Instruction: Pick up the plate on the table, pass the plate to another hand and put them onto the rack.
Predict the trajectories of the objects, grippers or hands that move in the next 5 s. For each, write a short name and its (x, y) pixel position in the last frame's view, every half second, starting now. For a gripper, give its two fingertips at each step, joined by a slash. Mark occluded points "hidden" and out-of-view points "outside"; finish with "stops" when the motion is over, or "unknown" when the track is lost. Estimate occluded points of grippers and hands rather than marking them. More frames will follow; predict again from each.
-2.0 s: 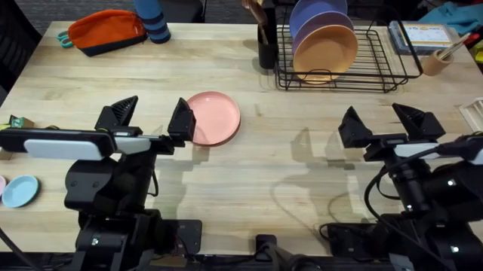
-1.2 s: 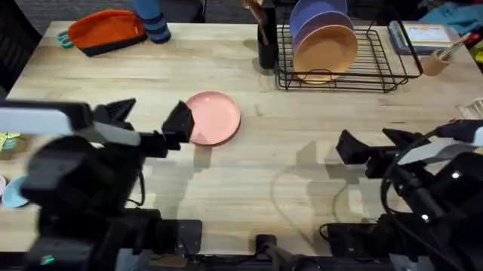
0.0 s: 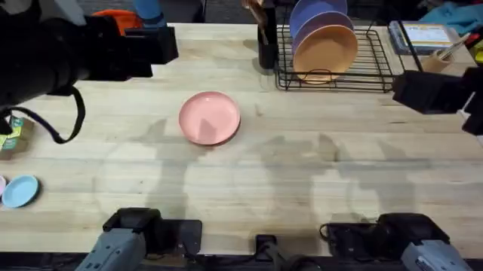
pink plate: (209, 118) (209, 118) (209, 118) (209, 118) (209, 118) (209, 118) (217, 111) (225, 104) (238, 93) (273, 82) (294, 90)
robot's left gripper: (105, 39)/(160, 38) (120, 55)/(168, 51) (133, 80)/(175, 76) (149, 101)/(185, 98) (160, 115)/(192, 112) (176, 114)/(191, 113) (182, 113)/(184, 112) (187, 97)/(187, 97) (207, 86)/(207, 86) (242, 72)/(242, 72) (262, 77)/(263, 77)

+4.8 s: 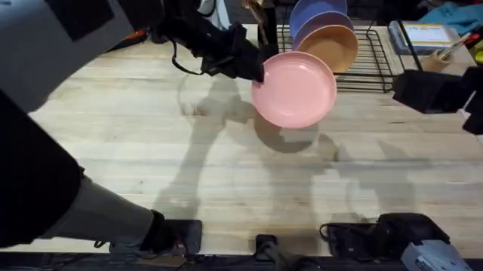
pink plate: (294, 90) (296, 91) (296, 91) (296, 91) (296, 91) (298, 92) (299, 95) (300, 86) (304, 66) (319, 23) (337, 0)
robot's left gripper: (260, 75)/(260, 75) (263, 76)/(263, 76) (263, 76)/(263, 76) (263, 76)/(263, 76) (263, 76)/(263, 76) (265, 77)/(265, 77) (254, 81)/(277, 72) (251, 82)/(281, 70) (224, 45)/(257, 29) (197, 41)/(227, 20) (197, 41)/(226, 20)
robot's right gripper: (401, 72)/(455, 74) (387, 72)/(432, 76) (368, 74)/(408, 80) (324, 86)/(352, 95) (327, 87)/(343, 93) (333, 89)/(333, 89) (334, 87)/(334, 87) (334, 83)/(334, 83) (340, 50)/(340, 50) outside outside

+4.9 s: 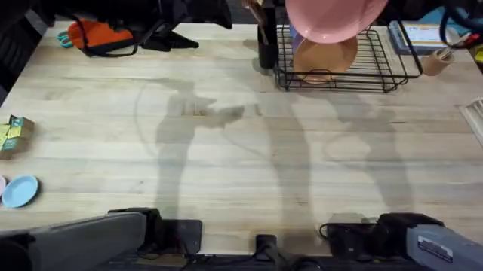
pink plate: (337, 0) hidden hidden (338, 0) (333, 0) (325, 13) (321, 25) stops
robot's right gripper: outside outside outside outside outside outside outside (335, 4)/outside (335, 4)/outside (340, 4)/outside outside

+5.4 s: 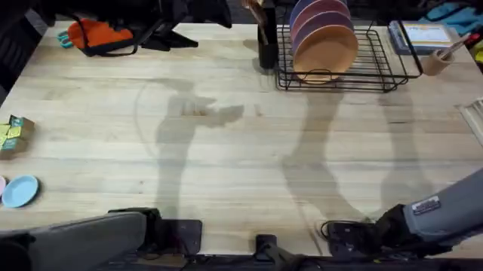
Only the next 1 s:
robot's left gripper: (196, 41)/(226, 19) (190, 41)/(221, 22) (173, 28)/(210, 17)
robot's right gripper: outside (385, 9)/outside (447, 15)/outside

